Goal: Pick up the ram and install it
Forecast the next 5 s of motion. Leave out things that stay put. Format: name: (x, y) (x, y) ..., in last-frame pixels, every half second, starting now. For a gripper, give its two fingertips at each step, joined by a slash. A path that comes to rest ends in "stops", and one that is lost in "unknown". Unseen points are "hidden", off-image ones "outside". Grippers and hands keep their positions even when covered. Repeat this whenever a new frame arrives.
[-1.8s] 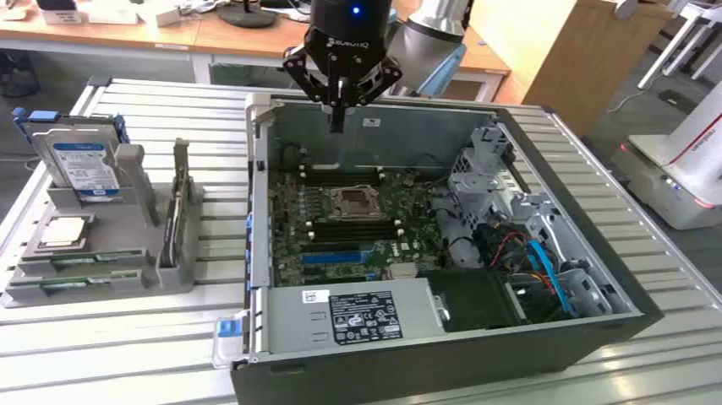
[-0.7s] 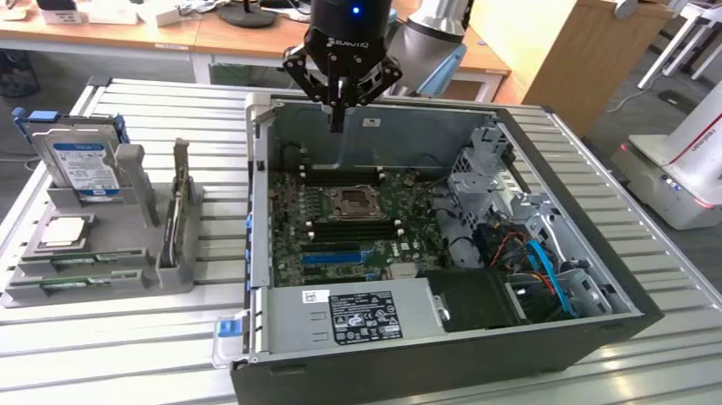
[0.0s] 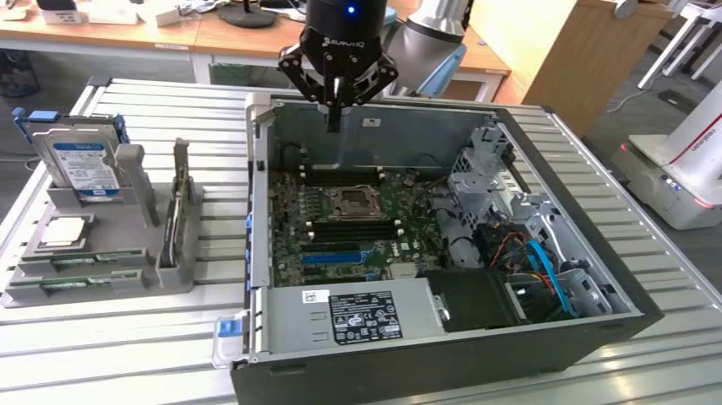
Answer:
black two-finger gripper: (331, 132)/(336, 132) (321, 132)/(327, 132) (310, 132)/(315, 132) (297, 131)/(302, 131) (284, 130)/(289, 130) (269, 130)/(275, 130) (254, 129)/(260, 129) (238, 129)/(243, 129) (221, 128)/(227, 128) (205, 128)/(210, 128) (188, 128)/(194, 128)

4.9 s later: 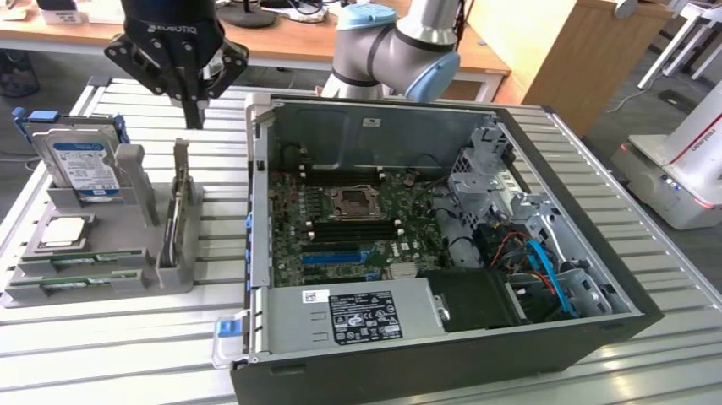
black two-finger gripper: (192, 128)/(197, 128) (175, 127)/(181, 127) (157, 127)/(164, 127) (139, 126)/(146, 126) (122, 126)/(128, 126) (104, 125)/(111, 125) (87, 125)/(94, 125) (71, 124)/(78, 124) (56, 124)/(63, 124) stops

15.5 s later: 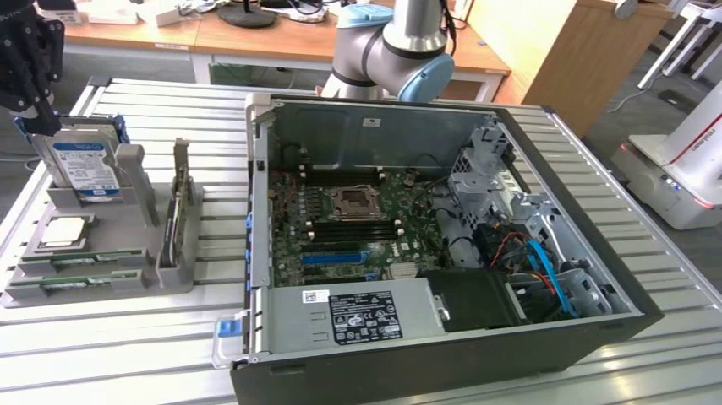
black two-finger gripper: (42, 134)/(49, 129) (42, 134)/(48, 129) (42, 134)/(47, 129) (42, 134)/(47, 129) (41, 134)/(48, 129) (38, 137)/(50, 127) (36, 139)/(52, 125) (35, 142)/(55, 125) (38, 146)/(57, 130) (41, 152)/(60, 135) (43, 155)/(62, 138)

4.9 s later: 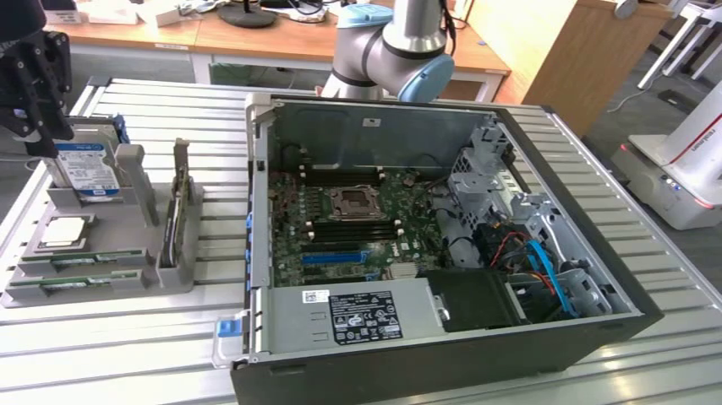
black two-finger gripper: (43, 155)/(62, 138) (43, 155)/(62, 138) (43, 156)/(62, 138) (42, 158)/(60, 140) (39, 161)/(59, 143) (35, 167)/(54, 148) (30, 174)/(50, 154) (26, 179)/(46, 159) (26, 180)/(45, 159) (28, 184)/(47, 164) (32, 191)/(51, 171)

